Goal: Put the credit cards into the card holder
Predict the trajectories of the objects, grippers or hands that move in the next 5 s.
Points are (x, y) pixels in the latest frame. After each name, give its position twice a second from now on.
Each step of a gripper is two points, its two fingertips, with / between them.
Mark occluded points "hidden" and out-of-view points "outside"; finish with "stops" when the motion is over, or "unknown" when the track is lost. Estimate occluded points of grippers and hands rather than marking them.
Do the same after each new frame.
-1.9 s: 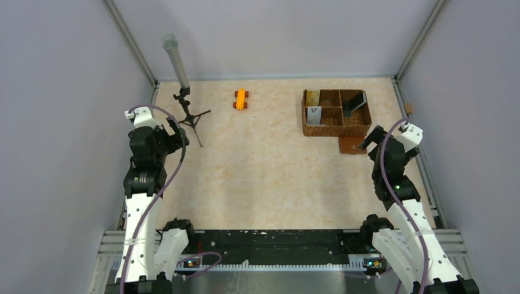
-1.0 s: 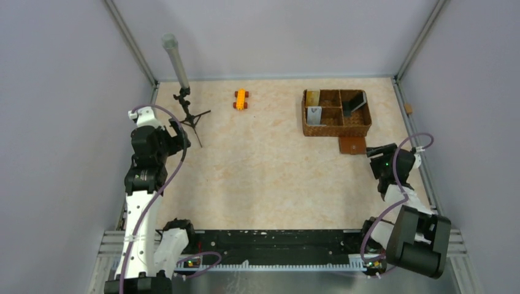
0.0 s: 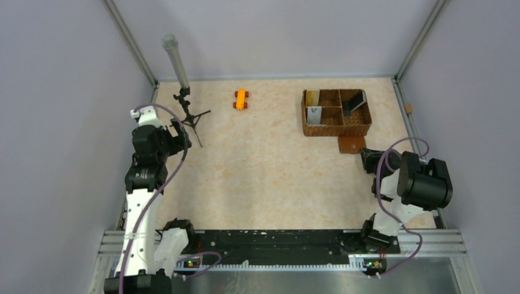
brown leather card holder: (352, 145) (355, 149) (365, 137) (282, 133) (261, 145) (262, 148) (262, 156) (261, 163) (261, 172) (259, 171) (256, 164)
robot's left gripper: (162, 142)/(185, 133) (167, 141)/(190, 135) (212, 137)/(231, 140) (247, 132)/(258, 139) (259, 145)/(259, 145) (260, 148)/(260, 148) (262, 156)/(262, 156) (262, 163)/(262, 163) (262, 171)/(262, 172) (258, 168)/(258, 168) (256, 163)/(256, 163)
robot's right gripper: (363, 149)/(363, 152) (367, 153)/(367, 154) (375, 139)/(375, 139) (295, 126)/(295, 126) (271, 135)/(271, 135) (275, 143)/(282, 131) (267, 163)/(270, 153) (268, 171)/(269, 161) (267, 176)/(267, 173) stops

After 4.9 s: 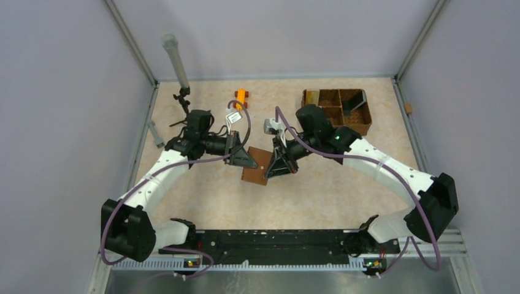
brown leather card holder: (258, 166) (247, 150) (250, 160) (252, 164) (254, 165) (259, 174) (259, 179) (257, 178) (259, 178) (260, 178) (265, 177)
robot's left gripper: (256, 164)/(256, 164) (245, 145)/(245, 145) (251, 164)/(251, 164) (253, 163)/(253, 163) (254, 165)/(254, 165) (247, 171)/(257, 168) (246, 174)/(260, 170) (252, 172)/(257, 170) (255, 171)/(255, 171) stops
robot's right gripper: (265, 177)/(265, 177) (265, 163)/(277, 153) (260, 166)/(277, 162) (259, 173)/(273, 171) (263, 166)/(270, 165) (272, 169)/(272, 169) (269, 172)/(269, 172) (267, 172)/(268, 172) (270, 175)/(270, 175) (275, 175)/(275, 175) (291, 177)/(291, 177)

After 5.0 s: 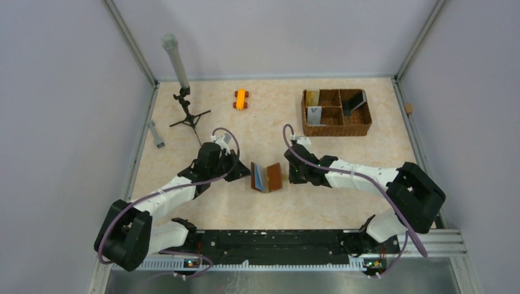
robot's right gripper: (292, 177)/(292, 177) (297, 176)/(310, 176) (275, 172)/(283, 170) (269, 177)/(273, 177) (272, 179)/(277, 178) (274, 180)/(279, 179) (274, 179)/(278, 179) (273, 179)/(278, 178) (273, 181)/(277, 181) (263, 182)/(266, 182) (256, 182)/(259, 182)

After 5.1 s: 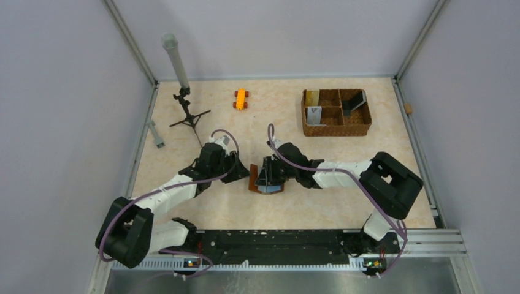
robot's right gripper: (255, 183)/(259, 183) (253, 184)/(258, 183) (253, 185)/(259, 184) (259, 180)/(268, 178) (272, 180)/(280, 179) (272, 179)/(277, 178) (271, 182)/(277, 181) (260, 180)/(265, 180) (255, 181)/(259, 181) stops

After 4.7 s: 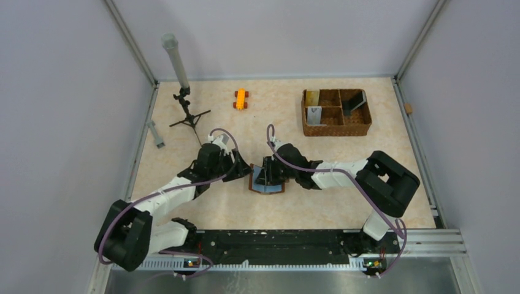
robot's left gripper: (242, 173)/(253, 170) (252, 175)/(253, 174) (251, 176)/(251, 176) (241, 177)/(247, 175) (238, 159)/(250, 156) (248, 157)/(258, 155) (258, 155)/(265, 153) (261, 177)/(263, 176) stops
robot's right gripper: (255, 182)/(259, 181) (259, 182)/(263, 181) (270, 185)/(272, 185) (270, 185)/(272, 185) (266, 174)/(270, 173) (273, 172)/(278, 171) (261, 177)/(264, 177) (261, 177)/(263, 177) (263, 177)/(266, 177) (269, 176)/(273, 176) (280, 168)/(289, 167)

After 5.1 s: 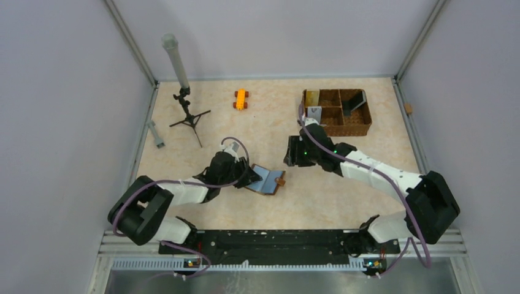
robot's right gripper: (286, 160)/(297, 159) (312, 124)/(329, 127) (335, 108)/(355, 112) (351, 105)/(370, 106) (356, 104)/(374, 104) (357, 103)/(373, 103) (358, 103)/(373, 103) (359, 100)/(374, 100) (361, 99)/(372, 99) stops

